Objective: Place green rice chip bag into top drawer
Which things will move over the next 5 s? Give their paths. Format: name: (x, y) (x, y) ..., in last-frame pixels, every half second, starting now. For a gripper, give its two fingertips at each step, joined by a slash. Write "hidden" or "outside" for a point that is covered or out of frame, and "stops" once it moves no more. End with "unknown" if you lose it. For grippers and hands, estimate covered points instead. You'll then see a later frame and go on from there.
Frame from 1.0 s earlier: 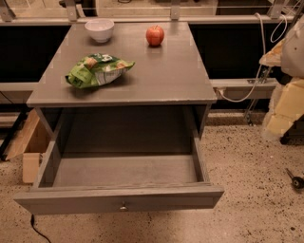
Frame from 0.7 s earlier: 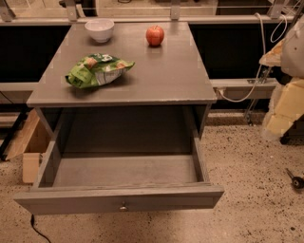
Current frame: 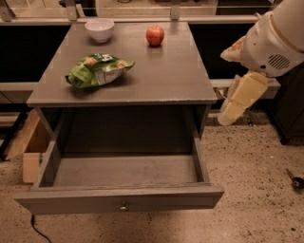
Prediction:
green rice chip bag: (98, 71) (98, 71) (98, 71) (98, 71) (98, 71) (98, 71) (98, 71) (98, 71) (98, 72) (99, 74) (104, 76)
robot gripper: (224, 121)/(221, 56) (189, 105)/(193, 44) (173, 95)/(178, 36) (147, 93)/(147, 34) (121, 89)/(119, 32) (108, 87)/(106, 36) (103, 86)/(101, 37) (99, 88)/(97, 42) (95, 88)/(92, 49) (96, 80)/(94, 66) (102, 79)/(100, 67)

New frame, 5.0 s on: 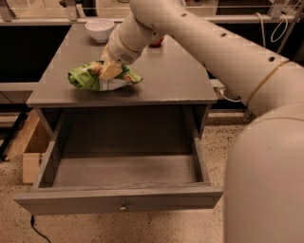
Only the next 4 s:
green rice chip bag: (104, 76) (118, 78) (116, 82) (133, 107) (145, 135) (145, 144) (143, 146) (139, 145) (136, 143)
robot gripper: (102, 79)/(100, 67) (117, 81)/(115, 69) (115, 84)/(113, 72) (131, 109)/(130, 96) (141, 136)/(142, 123) (141, 144)/(143, 133) (139, 145)/(141, 135) (135, 144)/(137, 134) (132, 142)/(133, 133)

